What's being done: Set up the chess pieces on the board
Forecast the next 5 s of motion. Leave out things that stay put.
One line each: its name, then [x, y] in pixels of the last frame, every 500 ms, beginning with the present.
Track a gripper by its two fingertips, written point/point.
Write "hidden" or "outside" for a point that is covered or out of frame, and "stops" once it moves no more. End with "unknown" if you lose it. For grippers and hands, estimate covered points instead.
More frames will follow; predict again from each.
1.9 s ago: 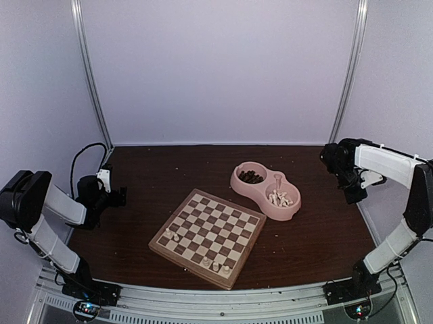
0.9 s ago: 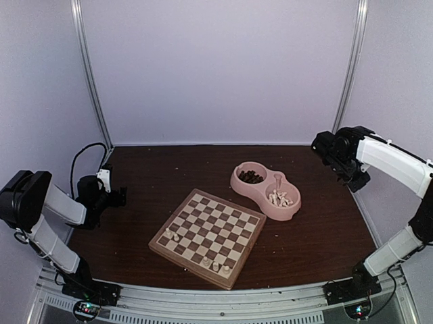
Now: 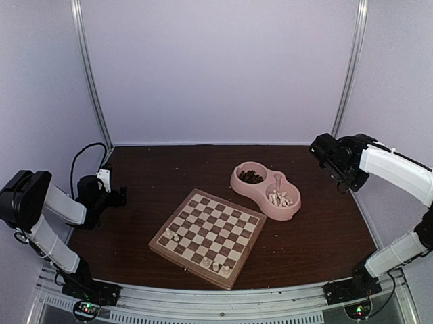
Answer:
robot's left gripper: [105, 185]/[126, 188] [105, 185]/[126, 188] [105, 185]/[126, 188] [105, 185]/[126, 188] [104, 185]/[126, 188] [97, 166]/[120, 167] [100, 176]/[122, 174] [98, 194]/[120, 190] [98, 198]/[119, 192] [100, 198]/[121, 192] [101, 197]/[122, 192]
robot's right gripper: [356, 173]/[357, 174] [346, 174]/[348, 176] [338, 163]/[341, 164] [321, 161]/[324, 161] [288, 173]/[290, 173] [257, 183]/[259, 182] [239, 208]/[241, 206] [240, 231]/[241, 229] [236, 241]/[237, 238] [238, 246]/[239, 244] [238, 248]/[239, 244]

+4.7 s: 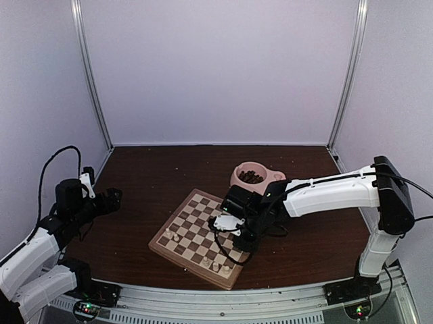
robot's right gripper: [238, 247]/[239, 244] [236, 248]/[238, 243] [234, 248]/[237, 240] [237, 247]/[240, 240] [238, 248]/[240, 242] [237, 250]/[238, 248] [234, 260]/[234, 257] [233, 261]/[233, 259] [230, 262]/[231, 259] stops

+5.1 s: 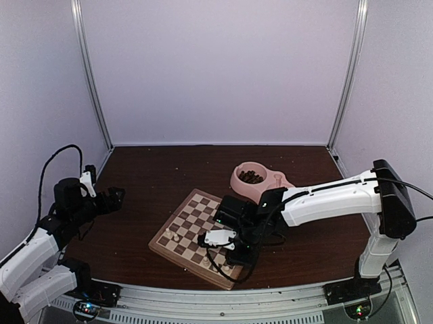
robot's left gripper: [105, 196]/[124, 191] [104, 195]/[124, 191] [110, 195]/[129, 191] [119, 198]/[138, 195] [118, 196]/[137, 193] [118, 195]/[137, 192] [117, 193]/[135, 190] stops
robot's right gripper: [229, 265]/[230, 258] [231, 252]/[234, 238] [263, 184]/[274, 178] [275, 181]/[285, 179] [272, 186]/[282, 184] [272, 191]/[282, 189] [270, 197]/[280, 196] [276, 198]/[281, 197] [273, 195]/[282, 194] [272, 199]/[276, 198] [275, 189]/[279, 188]

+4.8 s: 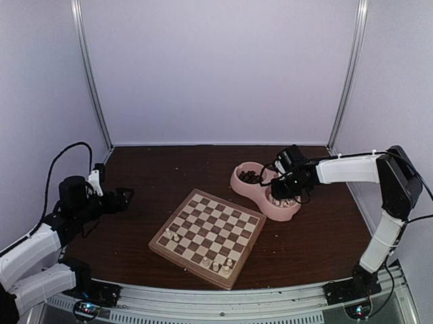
white chess piece: [275, 199] [277, 196] [272, 194] [255, 196] [233, 208] [218, 206] [209, 209] [204, 209] stops
robot's left gripper: [115, 194]/[134, 192] [115, 194]/[134, 192] [128, 193]/[144, 193] [149, 194]/[160, 197] [175, 201]/[182, 211] [193, 211]/[200, 224] [199, 210]/[205, 219] [202, 210]/[207, 217] [205, 213]/[207, 215] stops
robot's right gripper: [273, 194]/[277, 194] [275, 186]/[278, 186] [272, 185]/[275, 184] [246, 188]/[248, 187] [226, 200]/[228, 199] [212, 195]/[215, 194] [203, 201]/[206, 200] [197, 201]/[200, 200] [196, 203]/[199, 201] [196, 206]/[203, 201] [199, 204]/[208, 197]

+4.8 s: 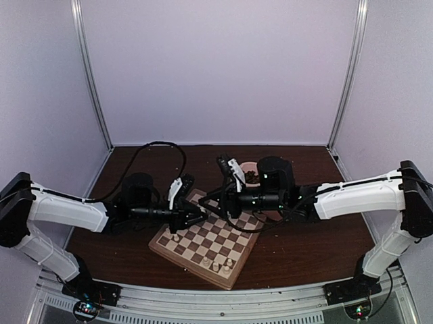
white chess piece: [204, 211] [201, 213] [202, 217] [203, 217] [206, 215] [209, 211] [212, 205] [208, 195] [202, 187] stops
robot's left gripper: [206, 214]/[207, 217] [204, 217]/[205, 220] [205, 220]/[206, 223] [206, 221]/[207, 224] [207, 221]/[207, 224] [206, 214]/[209, 224] [203, 213]/[205, 226] [195, 195]/[198, 209] [198, 191]/[201, 199] [198, 185]/[199, 192] [198, 186]/[199, 190]
robot's right gripper: [199, 203]/[207, 196] [199, 204]/[207, 198] [199, 208]/[206, 203] [199, 208]/[202, 206] [202, 207]/[204, 205] [206, 202]/[209, 200] [213, 194]/[215, 193] [211, 180]/[213, 179] [204, 172]/[205, 171] stops

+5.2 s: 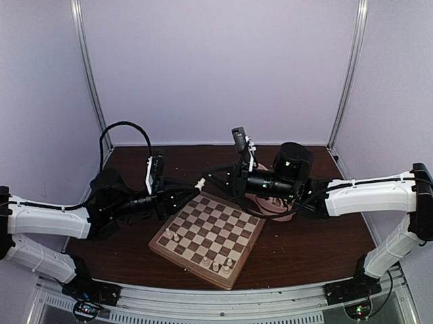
white chess piece: [200, 185] [200, 186] [199, 186] [196, 186] [192, 193] [192, 202] [193, 201] hidden hidden hidden hidden
robot's left gripper: [198, 186]/[199, 191] [198, 187]/[198, 190] [194, 190]/[195, 193] [189, 192]/[192, 194] [186, 197]/[189, 199] [187, 205]/[190, 207] [188, 207]/[191, 208] [190, 211]/[193, 212] [191, 213]/[194, 214] [184, 212]/[193, 216] [180, 198]/[190, 206]
robot's right gripper: [202, 174]/[204, 173] [201, 175]/[203, 174] [199, 179]/[205, 174] [229, 179]/[242, 169] [238, 201]/[255, 185] [230, 212]/[249, 186] [214, 231]/[220, 205] [199, 221]/[203, 203] [194, 215]/[196, 209] [194, 215]/[195, 211] [212, 218]/[213, 214]

